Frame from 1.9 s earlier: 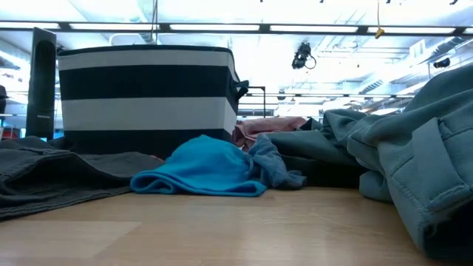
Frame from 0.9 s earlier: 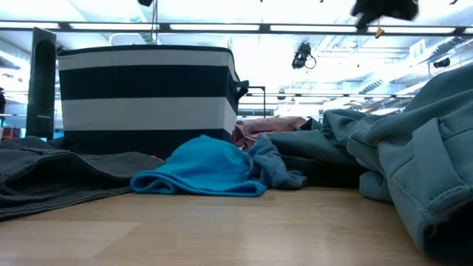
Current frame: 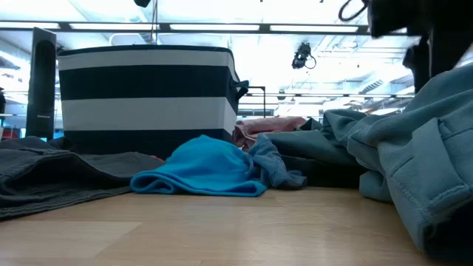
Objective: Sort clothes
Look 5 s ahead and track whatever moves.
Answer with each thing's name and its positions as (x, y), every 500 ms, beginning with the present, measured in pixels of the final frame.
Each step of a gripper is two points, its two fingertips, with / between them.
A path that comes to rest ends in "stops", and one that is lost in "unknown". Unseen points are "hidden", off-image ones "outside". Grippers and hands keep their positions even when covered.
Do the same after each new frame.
grey-green trousers: (410, 151) (410, 151) (408, 151) (388, 132) (369, 112) (349, 92) (305, 85) (261, 77) (242, 90) (240, 96) (240, 96)
robot's right gripper: (437, 89)/(423, 107) (461, 176)/(439, 175) (452, 176)/(443, 176) (448, 99)/(448, 99) outside outside outside outside (201, 1)/(201, 1) (203, 32)/(205, 35) (208, 9)/(217, 27)

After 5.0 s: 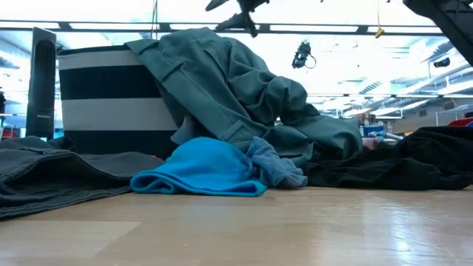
grey-green trousers: (240, 96) (240, 96) (240, 96) (239, 95) (237, 94) (235, 92) (232, 86) (229, 87) (226, 92) stops
robot's right gripper: (208, 9)/(217, 27) (284, 6)/(291, 19) (315, 34)/(320, 47) (286, 75)/(292, 80) (275, 107)/(276, 106) (252, 76)/(252, 76) outside outside (193, 31)/(197, 36) outside/(230, 11) (283, 11)/(289, 24)

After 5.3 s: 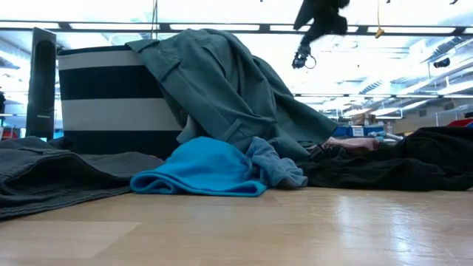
grey-green trousers: (226, 92) (226, 92) (230, 88) (234, 84) (238, 81) (237, 80) (236, 87) (236, 98) stops
robot's right gripper: (296, 32)/(303, 47) (270, 94)/(278, 103) (244, 129)/(255, 135) (246, 110)/(246, 111) (286, 44)/(286, 44) outside (187, 3)/(187, 3) (187, 40)/(193, 47) outside/(233, 8) (276, 16)/(280, 25) (299, 86)/(303, 93)

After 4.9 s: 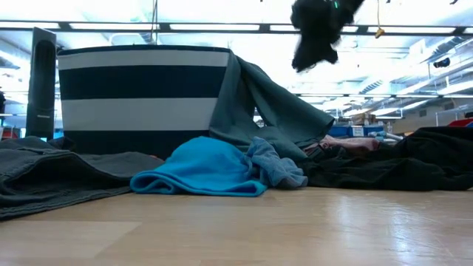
grey-green trousers: (236, 98) (233, 99) (225, 100) (225, 98) (225, 88) (225, 78) (222, 78) (219, 87) stops
robot's right gripper: (294, 69)/(298, 76) (279, 118)/(283, 124) (264, 158)/(269, 162) (265, 133)/(266, 133) (284, 38)/(284, 38) outside outside (187, 44)/(188, 47) (209, 8)/(214, 18) (265, 45)/(269, 52) (285, 81)/(289, 87)

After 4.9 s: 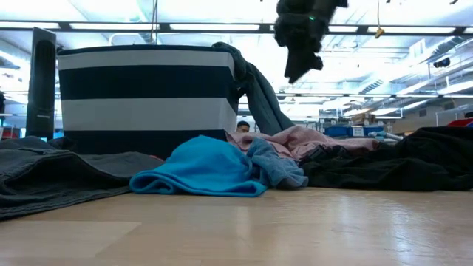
grey-green trousers: (218, 89) (218, 89) (213, 89) (203, 78) (193, 67) (184, 68) (177, 76) (170, 85) stops
robot's left gripper: outside outside outside outside outside outside outside outside outside outside (201, 15)/(200, 8)
robot's right gripper: (287, 77)/(291, 82) (274, 111)/(280, 114) (258, 126)/(258, 126) (254, 42)/(254, 42) outside (176, 26)/(176, 26) (184, 23)/(189, 30) (218, 13)/(224, 24) outside/(276, 1) outside/(346, 7) outside/(364, 6)

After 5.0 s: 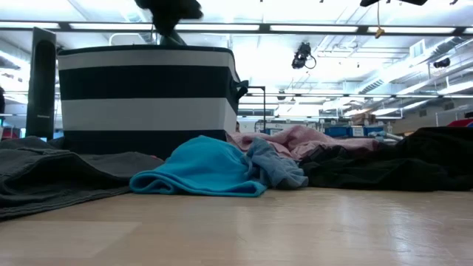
bright blue garment: (201, 170) (201, 170) (201, 170) (201, 171) (201, 173) (219, 129) (232, 50) (218, 20) (185, 22) (152, 23) (146, 49)
robot's left gripper: (201, 15)/(200, 8) (224, 72)/(222, 67) (209, 98)/(206, 92) (207, 138)/(204, 134) (201, 180)/(200, 179) (219, 89)/(219, 89) outside outside outside outside (142, 35)/(142, 35)
robot's right gripper: outside/(364, 6) outside/(387, 3) outside/(384, 3) outside/(384, 3) outside/(384, 3) (373, 8)/(378, 20) (376, 30)/(380, 45) (374, 29)/(379, 44) (372, 24)/(377, 40) (365, 29)/(370, 44) (364, 25)/(368, 41)

